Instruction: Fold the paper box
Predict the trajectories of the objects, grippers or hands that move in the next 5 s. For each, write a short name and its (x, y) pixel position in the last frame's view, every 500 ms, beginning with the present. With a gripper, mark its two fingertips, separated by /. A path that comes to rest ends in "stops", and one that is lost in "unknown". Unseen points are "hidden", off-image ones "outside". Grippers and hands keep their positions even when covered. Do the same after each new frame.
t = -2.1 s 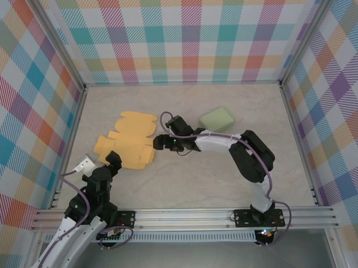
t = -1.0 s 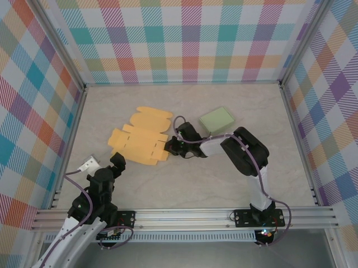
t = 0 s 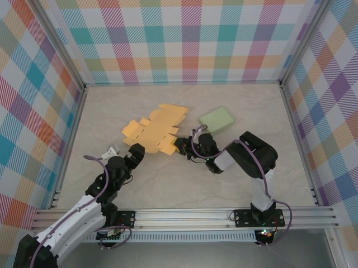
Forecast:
yellow paper box: (157, 130) (154, 131) (152, 132) (150, 134) (151, 129) (157, 120) (166, 115) (173, 121) (177, 132) (180, 142) (182, 152)
robot's left gripper: (131, 158)/(141, 146) (134, 163)/(141, 151) (139, 157)/(144, 149) (139, 156)/(142, 151) (138, 141)/(138, 141) (139, 125)/(140, 125) (146, 112)/(146, 112) (154, 116)/(154, 116) (162, 115)/(162, 115) (169, 124)/(169, 124) (173, 132)/(173, 133)
robot's right gripper: (172, 142)/(172, 143) (169, 144)/(170, 144) (169, 146)/(169, 146) (167, 148)/(167, 148) (168, 149)/(171, 155) (173, 151)/(177, 160) (186, 143)/(197, 149) (215, 147)/(230, 150) (217, 145)/(234, 148) (217, 142)/(236, 145) (218, 139)/(235, 142)

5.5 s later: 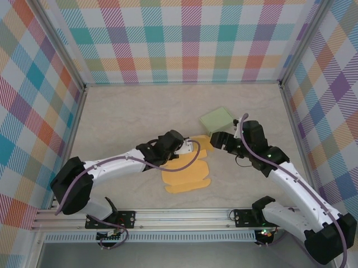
robot's left gripper: (173, 141)/(173, 141) (176, 139)/(176, 139) (177, 140)/(177, 141) (178, 140)/(178, 140) (179, 141)/(179, 141) (172, 143)/(173, 147) (166, 145)/(166, 145) (164, 146)/(164, 146) stops
robot's right gripper: (212, 138)/(225, 142) (202, 132)/(211, 136) (197, 132)/(206, 135) (195, 133)/(201, 136) (197, 135)/(199, 136) (197, 135)/(198, 136) (197, 136)/(199, 137) (203, 136)/(208, 139) (210, 158)/(216, 160) (206, 156)/(211, 158) (203, 155)/(208, 157)

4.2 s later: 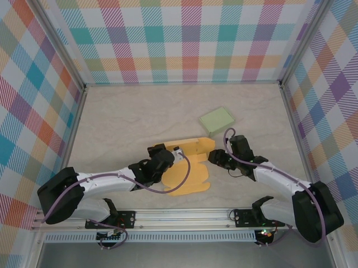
yellow paper box: (185, 164) (184, 163) (184, 162) (184, 162) (186, 163) (189, 166) (192, 166) (194, 167) (191, 164) (191, 165) (188, 168)
robot's left gripper: (163, 145)/(163, 145) (163, 146)/(163, 146) (163, 145)/(163, 145) (163, 146)/(163, 146) (164, 145)/(164, 145) (169, 150)/(169, 150) (171, 150)/(171, 150) (175, 147)/(175, 147) stops
robot's right gripper: (209, 157)/(215, 159) (205, 157)/(210, 159) (199, 154)/(203, 155) (190, 155)/(194, 156) (200, 152)/(206, 153) (229, 145)/(236, 148) (225, 144)/(230, 147) (218, 141)/(222, 144) (214, 142)/(218, 144) (211, 149)/(216, 151) (209, 153)/(214, 154)

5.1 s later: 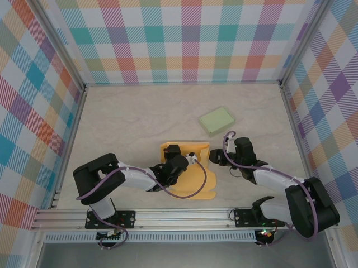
yellow paper box: (188, 168) (191, 166) (193, 163) (195, 159) (196, 158) (198, 156) (199, 155) (201, 151) stops
robot's left gripper: (175, 144)/(175, 145) (175, 145)/(175, 145) (176, 144)/(176, 144) (179, 142)/(179, 142) (179, 142)/(179, 142) (179, 140)/(181, 148) (145, 129)/(168, 139) (116, 146)/(136, 140) (141, 143)/(161, 137) (154, 141)/(172, 136) (160, 141)/(178, 136)
robot's right gripper: (208, 154)/(214, 154) (207, 155)/(213, 155) (205, 151)/(214, 151) (208, 148)/(216, 147) (208, 145)/(215, 145) (211, 143)/(214, 143) (210, 142)/(211, 141) (214, 137)/(215, 137) (213, 139)/(214, 139) stops

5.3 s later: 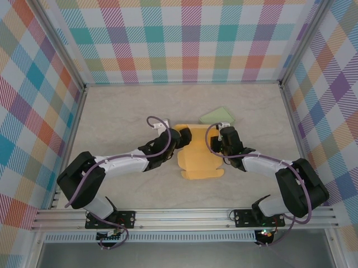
robot's left gripper: (168, 137)/(186, 131) (157, 143)/(174, 136) (147, 153)/(162, 147) (168, 154)/(185, 152) (170, 154)/(186, 151) (179, 146)/(194, 144) (183, 145)/(197, 144) (182, 143)/(197, 144) (153, 140)/(164, 140) (136, 136)/(144, 134) (158, 137)/(166, 137)

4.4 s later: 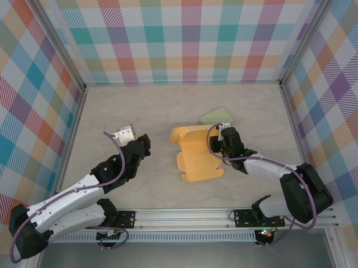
robot's left gripper: (135, 137)/(143, 135) (155, 138)/(163, 138) (170, 139)/(177, 140) (175, 141)/(183, 143) (172, 137)/(181, 140) (174, 138)/(183, 142) (176, 137)/(187, 144) (177, 138)/(188, 146) (176, 139)/(188, 149) (168, 133)/(181, 143) (149, 133)/(166, 140)

